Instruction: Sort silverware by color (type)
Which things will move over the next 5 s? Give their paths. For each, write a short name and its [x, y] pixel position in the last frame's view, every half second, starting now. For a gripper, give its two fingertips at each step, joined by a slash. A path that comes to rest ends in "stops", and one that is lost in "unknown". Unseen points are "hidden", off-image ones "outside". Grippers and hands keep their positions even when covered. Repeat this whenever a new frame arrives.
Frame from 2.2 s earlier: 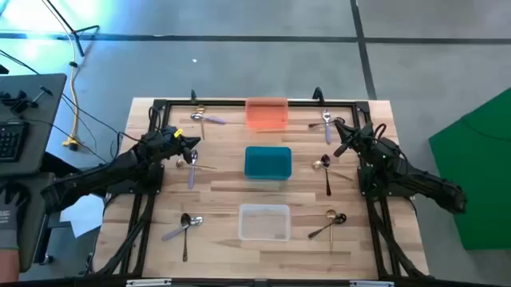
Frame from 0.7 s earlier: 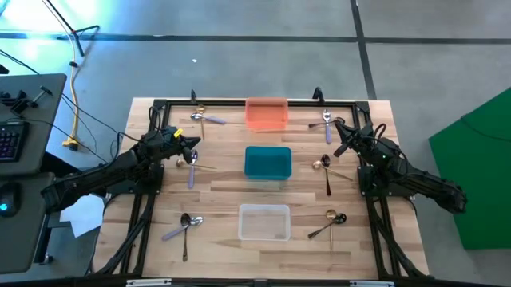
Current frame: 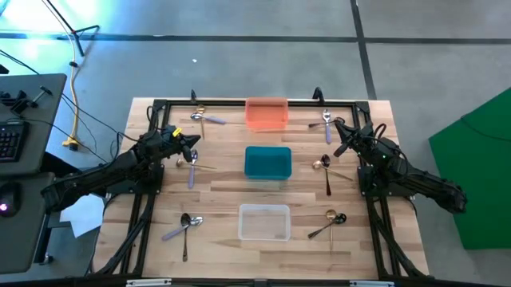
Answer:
black spoon: [328, 123] [328, 123] [328, 123] [328, 123] [328, 123] hidden [328, 123] [329, 124] [329, 126] [316, 114] [297, 103]
robot's right gripper: [336, 123]/[336, 123] [336, 123]/[336, 123] [338, 120]/[338, 120] [340, 117]/[340, 116] [322, 122]/[326, 120] [309, 118]/[311, 115] [318, 124]/[319, 122] [320, 127]/[321, 120] [320, 126]/[320, 126] [314, 112]/[314, 112] [276, 100]/[276, 99]

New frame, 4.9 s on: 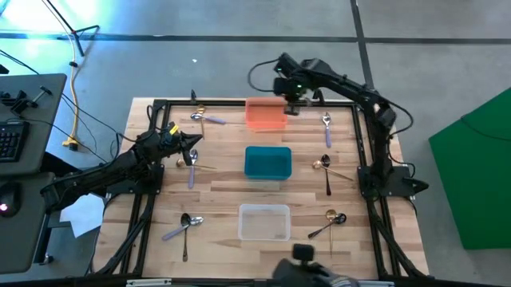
black spoon: [303, 101] [272, 111] [271, 109] [271, 116] stops
robot's left gripper: [202, 136]/[202, 136] [202, 135]/[202, 135] [202, 135]/[202, 135] [202, 136]/[202, 136] [202, 142]/[202, 142] [205, 143]/[205, 143] [206, 140]/[206, 140] [214, 149]/[214, 149] [213, 163]/[213, 165] [209, 162]/[209, 169] [205, 165]/[205, 170]
robot's right gripper: [286, 99]/[286, 99] [264, 109]/[264, 109] [263, 107]/[263, 106] [264, 111]/[265, 109] [264, 102]/[265, 99] [245, 94]/[245, 94] [248, 105]/[248, 105] [286, 117]/[286, 117] [301, 119]/[301, 119] stops

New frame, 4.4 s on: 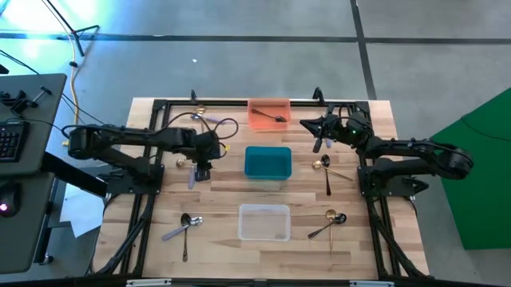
gold spoon: [194, 166] [194, 166] [193, 166] [200, 165] [235, 163] [259, 161] [267, 160] [267, 159] [264, 166] stops
silver spoon with purple handle: [192, 168] [192, 172] [191, 176] stops
robot's left gripper: [211, 160]/[211, 167] [206, 164]/[206, 171] [205, 167]/[205, 168] [211, 161]/[211, 162] [248, 154]/[248, 154] [274, 156]/[274, 156] [277, 160]/[277, 161] [274, 161]/[274, 161] [275, 159]/[273, 164] [267, 164]/[267, 164] [227, 160]/[227, 160]

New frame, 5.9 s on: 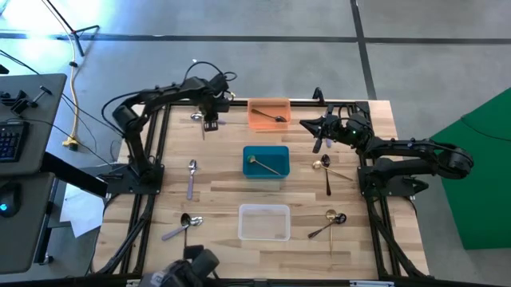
silver spoon with purple handle: [208, 119] [208, 119] [208, 119] [215, 124] [225, 168] [243, 203] [260, 213] [259, 215] [263, 222] [265, 226] [265, 226]
robot's left gripper: [214, 117]/[214, 119] [211, 115]/[210, 121] [211, 118]/[210, 118] [215, 116]/[215, 117] [222, 157]/[222, 158] [252, 201]/[253, 202] [264, 207]/[264, 209] [269, 210]/[269, 210] [275, 208]/[275, 208] [280, 198]/[280, 198] [262, 158]/[262, 158]
robot's right gripper: [300, 121]/[300, 121] [300, 121]/[300, 121] [300, 121]/[300, 121] [300, 121]/[300, 121] [300, 121]/[300, 121] [300, 121]/[300, 121] [300, 121]/[300, 121] [300, 121]/[300, 121] [300, 122]/[300, 122] [296, 126]/[296, 126] [286, 117]/[286, 117]

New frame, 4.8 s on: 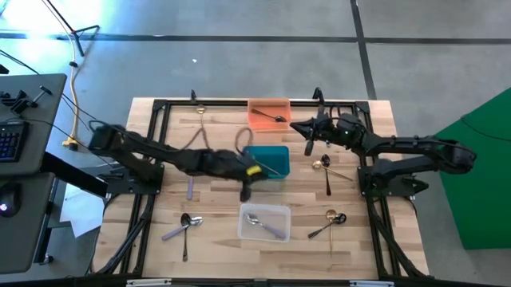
gold spoon: [331, 171] [331, 171] [331, 171] [331, 171] [331, 171] [331, 171] [331, 171] [331, 171] [330, 167] [329, 164] [316, 155]
robot's left gripper: [269, 175]/[269, 175] [258, 140]/[258, 141] [258, 138]/[258, 138] [248, 135]/[248, 135] [246, 134]/[246, 134] [239, 132]/[239, 132] [238, 128]/[238, 128] [236, 128]/[236, 128] [236, 128]/[236, 128] [235, 128]/[235, 128] [233, 124]/[233, 124]
robot's right gripper: [290, 124]/[290, 124] [283, 104]/[283, 104] [282, 110]/[282, 110] [293, 135]/[293, 135] [325, 160]/[328, 154] [330, 174]/[333, 167] [332, 174]/[335, 168] [333, 177]/[336, 171] [334, 175]/[335, 173] [332, 169]/[332, 169] [332, 162]/[332, 162]

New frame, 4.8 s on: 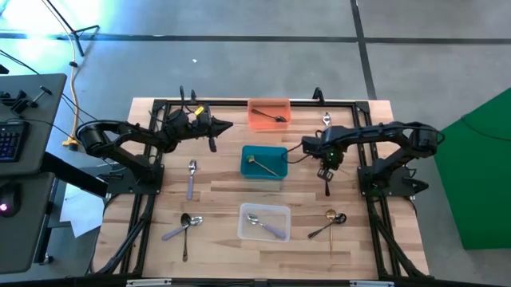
gold spoon: [328, 162] [297, 144] [280, 142] [272, 151] [264, 160] [266, 162] [267, 163] stops
robot's right gripper: [334, 166]/[334, 166] [309, 149]/[309, 149] [267, 152]/[267, 152] [268, 160]/[268, 160] [271, 162]/[271, 161] [272, 163]/[274, 158] [267, 159]/[267, 159] [287, 194]/[287, 194] [318, 228]/[319, 221] [327, 231]/[326, 224] [324, 224]/[324, 224]

